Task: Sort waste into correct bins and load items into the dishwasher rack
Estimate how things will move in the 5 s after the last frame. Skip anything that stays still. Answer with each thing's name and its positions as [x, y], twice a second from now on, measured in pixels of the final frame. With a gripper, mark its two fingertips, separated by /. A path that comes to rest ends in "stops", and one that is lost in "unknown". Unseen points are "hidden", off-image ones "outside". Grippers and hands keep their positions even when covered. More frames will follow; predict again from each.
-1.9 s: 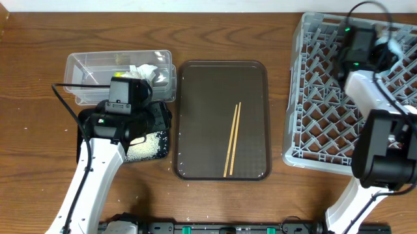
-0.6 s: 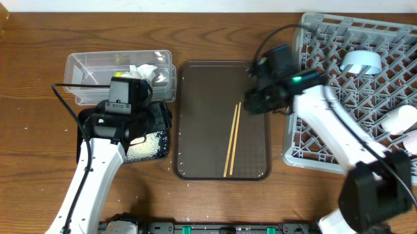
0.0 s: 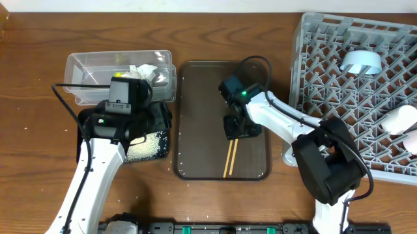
wooden chopstick: [231, 140] [236, 136] [241, 132] [242, 128] [243, 128] [248, 127] [256, 116] [272, 94] [168, 110] [147, 110] [147, 110]
wooden chopstick: [235, 138] [240, 134] [244, 129] [246, 126] [247, 126] [250, 125] [259, 114] [289, 77] [245, 31] [248, 25] [248, 25]
robot's right gripper: [233, 137]/[245, 137] [241, 136]/[242, 136] [245, 124]/[246, 124] [240, 120]/[251, 120] [244, 128]/[253, 128] [250, 129]/[250, 129] [254, 113]/[255, 113] [305, 94]/[305, 94] [305, 101]/[305, 101] [304, 98]/[305, 98] [302, 97]/[306, 97]

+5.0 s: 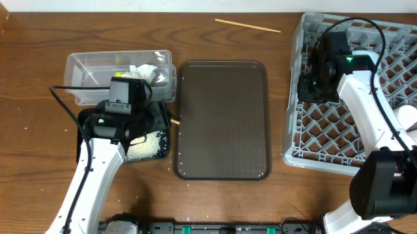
wooden chopstick: [147, 110] [147, 110] [147, 110] [159, 105] [172, 99] [207, 105] [223, 110] [239, 111] [242, 111] [244, 112] [281, 75]
clear plastic bin with waste: [121, 77] [121, 77] [121, 77] [125, 57] [129, 38] [130, 34] stops
robot's left gripper: [152, 119]/[169, 113] [148, 119]/[162, 107] [152, 120]/[162, 109] [155, 116]/[156, 115] [168, 104]/[169, 103] [214, 115]/[215, 115] [212, 117]/[221, 117] [170, 111]/[182, 108] [146, 117]/[158, 111] stops
robot's right gripper: [302, 97]/[306, 97] [302, 96]/[306, 96] [302, 96]/[306, 97] [302, 96]/[306, 97] [302, 96]/[306, 96] [301, 91]/[305, 91] [265, 83]/[269, 82] [236, 96]/[244, 95] [239, 117]/[247, 117] [245, 118]/[245, 118] [277, 81]/[277, 81]

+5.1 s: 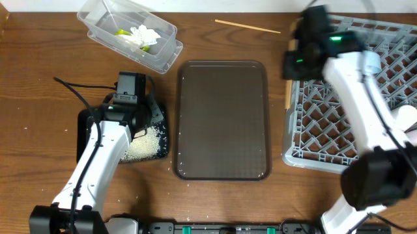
wooden chopstick: [291, 66] [297, 81] [304, 93] [304, 93] [304, 93] [304, 93] [304, 93] hidden hidden hidden hidden
robot's left gripper: [145, 117]/[158, 111] [145, 117]/[158, 111] [145, 117]/[158, 111] [144, 113]/[160, 106] [158, 88]/[175, 85] [159, 94]/[177, 91] [159, 94]/[177, 91] stops
robot's right gripper: [293, 74]/[293, 74] [304, 98]/[304, 98] [300, 90]/[306, 91] [300, 63]/[301, 63] [300, 66]/[300, 66] [278, 16]/[278, 16] [264, 17]/[264, 17] [263, 26]/[265, 25] [264, 34]/[264, 34] [266, 35]/[266, 35] [271, 32]/[272, 32]

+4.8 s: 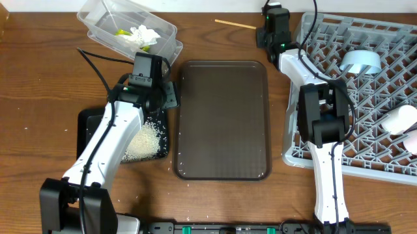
wooden chopstick: [248, 26] [248, 26] [248, 26] [248, 26] [248, 26] [248, 26] [248, 27] [247, 29] [247, 32] [247, 35] [247, 40]
robot's right gripper: [270, 32]/[271, 32] [271, 36]/[272, 36] [268, 40]/[268, 40] [272, 29]/[272, 29] [274, 28]/[274, 28] [274, 32]/[278, 32] [271, 40]/[277, 40] [266, 31]/[274, 30] [265, 26]/[273, 25] [263, 40]/[271, 39] [260, 34]/[270, 33]

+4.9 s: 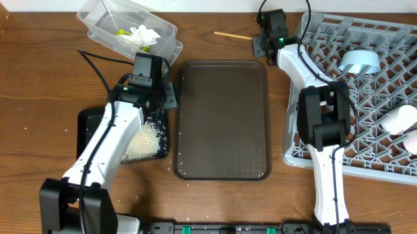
wooden chopstick: [247, 38] [245, 48] [244, 52] [244, 51] [244, 52] [245, 55] [244, 56] [250, 53] [256, 50] [276, 40] [302, 42]
robot's right gripper: [260, 44]/[270, 43] [258, 34]/[268, 31] [251, 52]/[262, 45] [253, 58]/[263, 51] [252, 61]/[262, 54] [253, 66]/[262, 61] [256, 67]/[258, 65] [261, 65]/[261, 65] [266, 65]/[266, 65] [277, 49]/[277, 49] [312, 61]/[312, 61]

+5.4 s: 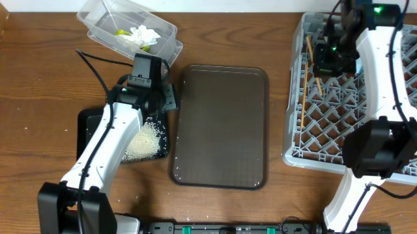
wooden chopstick: [314, 66] [308, 83] [304, 93] stops
robot's left gripper: [158, 100]/[176, 97] [158, 100]/[176, 97] [157, 101]/[177, 97] [151, 100]/[176, 97] [133, 115]/[159, 109] [120, 129]/[154, 125] stops
robot's right gripper: [314, 77]/[314, 77] [304, 99]/[304, 99] [298, 104]/[310, 106] [300, 68]/[330, 72] [313, 77]/[340, 82] [320, 93]/[356, 100] [320, 116]/[356, 125] [318, 125]/[354, 134] [324, 111]/[361, 117] [314, 128]/[348, 133] [313, 128]/[348, 133]

